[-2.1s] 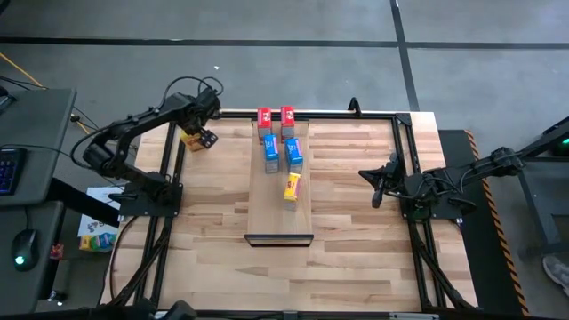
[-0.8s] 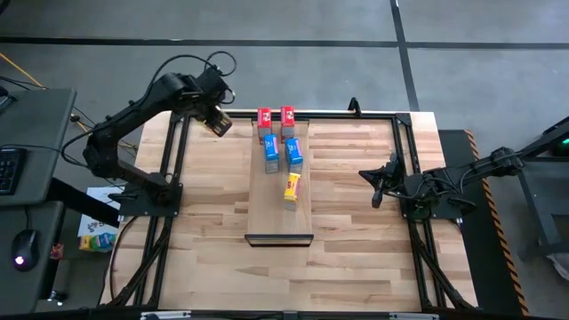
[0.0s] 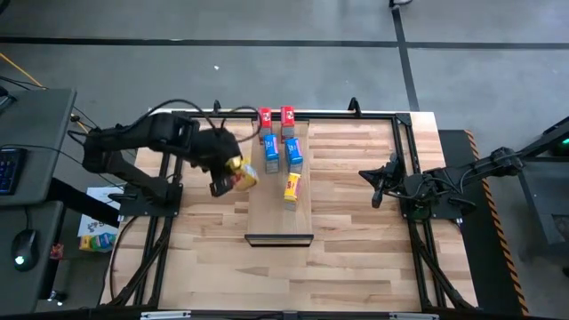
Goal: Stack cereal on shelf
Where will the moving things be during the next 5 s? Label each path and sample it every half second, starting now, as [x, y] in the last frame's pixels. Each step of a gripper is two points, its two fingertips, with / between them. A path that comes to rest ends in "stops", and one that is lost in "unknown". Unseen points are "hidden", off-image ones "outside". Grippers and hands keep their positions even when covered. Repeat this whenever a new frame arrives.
yellow cereal box: [243, 174] [261, 190] stops
robot's left gripper: [232, 164]/[234, 171] [251, 181]/[252, 188] [259, 181]/[259, 193] [254, 176]/[254, 191] [238, 168]/[241, 181] [242, 197]/[243, 198] [261, 207]/[261, 207] [258, 198]/[258, 198] [256, 182]/[256, 182] [259, 176]/[259, 176] [251, 178]/[251, 178]

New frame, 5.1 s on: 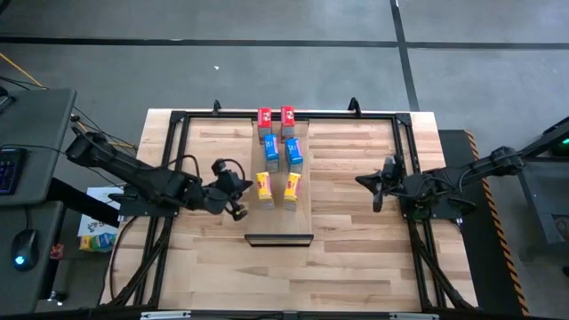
robot's left gripper: [252, 182]/[252, 182] [256, 178]/[256, 179] [257, 174]/[257, 174] [260, 174]/[260, 174] [265, 175]/[265, 175] [261, 175]/[261, 175] [248, 167]/[248, 167] [241, 172]/[241, 172] [235, 181]/[235, 181] [235, 185]/[235, 185] [236, 190]/[236, 190]
robot's right gripper: [357, 178]/[357, 178] [334, 182]/[334, 182] [308, 187]/[308, 187] [301, 189]/[301, 189] [303, 188]/[303, 188] [303, 188]/[303, 188] [314, 182]/[314, 182] [349, 169]/[349, 169] [361, 172]/[361, 172] [362, 174]/[362, 174] [357, 180]/[357, 180]

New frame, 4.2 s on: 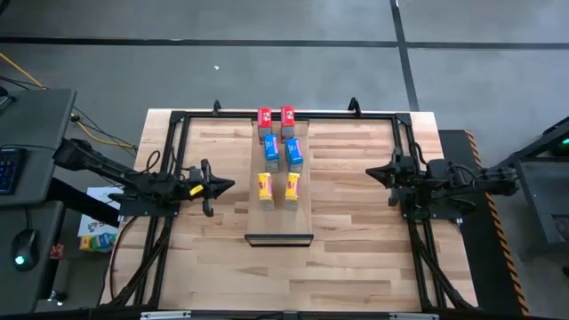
robot's left gripper: [234, 183]/[234, 183] [235, 186]/[235, 186] [236, 191]/[236, 191] [236, 192]/[236, 192] [231, 187]/[231, 187] [224, 181]/[224, 182] [217, 176]/[217, 177] [218, 177]/[217, 177] [219, 171]/[219, 171] [224, 188]/[224, 188] [224, 188]/[224, 188]
robot's right gripper: [366, 171]/[366, 171] [358, 179]/[358, 179] stops

